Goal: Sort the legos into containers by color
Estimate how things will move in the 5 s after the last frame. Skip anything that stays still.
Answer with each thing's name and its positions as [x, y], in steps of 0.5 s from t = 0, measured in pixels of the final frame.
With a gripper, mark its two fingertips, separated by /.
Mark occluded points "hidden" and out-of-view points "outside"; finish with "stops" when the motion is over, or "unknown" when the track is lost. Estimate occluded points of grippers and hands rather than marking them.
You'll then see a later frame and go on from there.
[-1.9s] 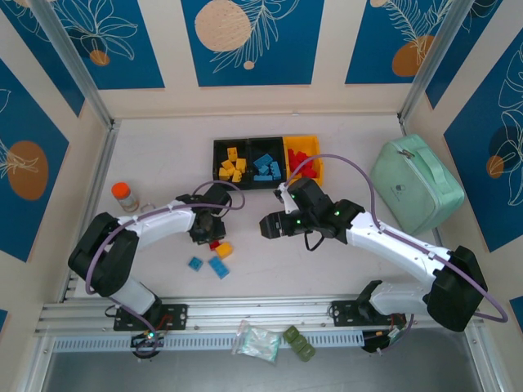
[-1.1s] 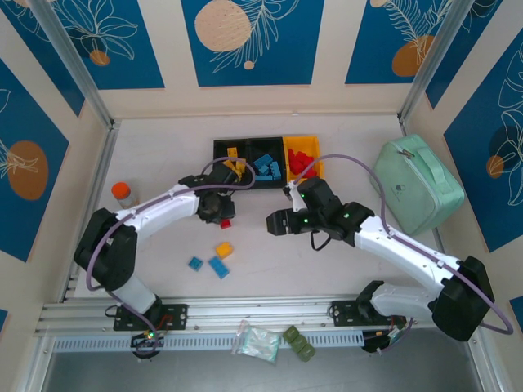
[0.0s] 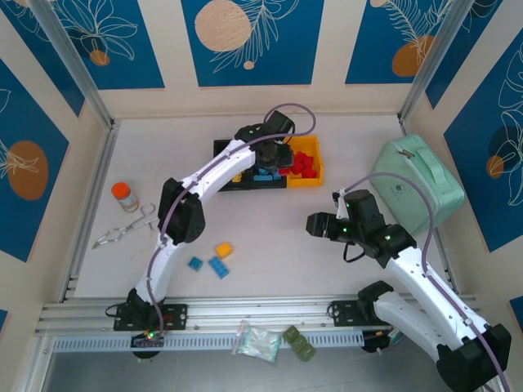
red lego brick: [284, 170] [291, 169] [297, 169] [302, 172] stops
yellow lego brick: [224, 250] [224, 250] [224, 250] [224, 250] [224, 250] [224, 250] [224, 250] [224, 250] [224, 222] [225, 188] [224, 174]
robot's left gripper: [281, 164]/[287, 163] [296, 160]/[302, 159] [293, 161]/[306, 159] [274, 169]/[289, 169] [236, 210]/[252, 211] [210, 241]/[231, 242] [214, 249]/[234, 248] [219, 250]/[232, 249] [227, 222]/[240, 222] [220, 181]/[232, 180] [225, 163]/[237, 162]
robot's right gripper: [310, 223]/[328, 225] [316, 223]/[334, 227] [316, 224]/[333, 228] [305, 227]/[322, 230] [286, 234]/[302, 231] [276, 245]/[291, 239] [277, 244]/[292, 238] [278, 244]/[293, 238] [280, 239]/[295, 234] [277, 236]/[293, 231] [277, 234]/[293, 230]

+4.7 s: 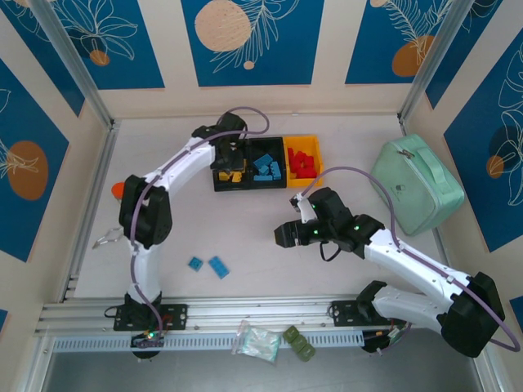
robot's left gripper: [224, 168]/[236, 167] [222, 161]/[239, 161] [215, 166]/[234, 166] [194, 197]/[214, 195] [182, 251]/[202, 243] [181, 273]/[201, 261] [186, 271]/[195, 266] [210, 230]/[219, 226] [243, 183]/[252, 181] [263, 166]/[273, 165] [261, 168]/[275, 167]
robot's right gripper: [277, 235]/[292, 231] [277, 234]/[292, 230] [275, 233]/[291, 229] [269, 228]/[285, 223] [256, 233]/[271, 225] [254, 233]/[269, 224] [255, 234]/[270, 225] [269, 225]/[286, 218] [294, 213]/[311, 211] [296, 213]/[314, 213] [297, 214]/[315, 214]

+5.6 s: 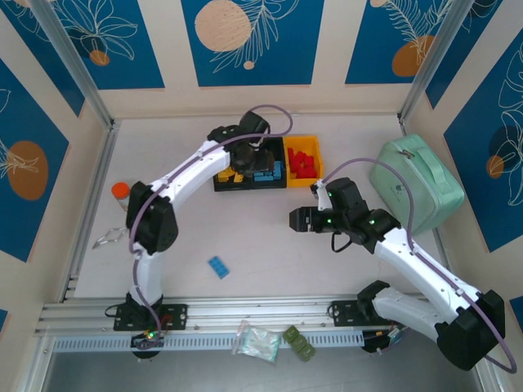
long blue lego brick: [218, 267] [218, 267] [218, 267] [218, 268] [224, 261] [239, 244] [254, 205] [265, 167] [267, 155] [272, 154] [274, 155]
robot's left gripper: [252, 169]/[268, 168] [217, 218]/[234, 215] [206, 264]/[226, 259] [210, 271]/[229, 265] [217, 270]/[224, 267] [236, 246]/[243, 244] [251, 207]/[259, 205] [262, 168]/[269, 166] [263, 154]/[270, 152] [264, 156]/[276, 152] [260, 154]/[275, 152]
robot's right gripper: [292, 219]/[310, 217] [269, 235]/[286, 229] [272, 237]/[288, 231] [274, 251]/[291, 245] [275, 251]/[291, 245] [279, 244]/[296, 239] [291, 231]/[308, 230] [294, 219]/[312, 219] stops

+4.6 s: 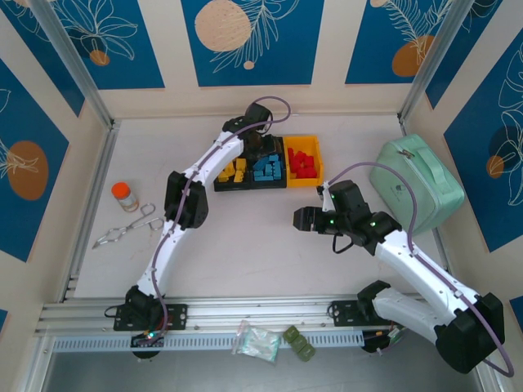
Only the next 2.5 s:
robot's left gripper: [264, 156]/[276, 152] [256, 155]/[273, 153] [214, 177]/[242, 176] [153, 184]/[184, 182] [145, 196]/[174, 194] [150, 189]/[179, 189]
robot's right gripper: [297, 218]/[315, 220] [294, 217]/[314, 218] [288, 198]/[315, 198] [321, 173]/[352, 174] [342, 191]/[371, 192] [336, 183]/[363, 184]

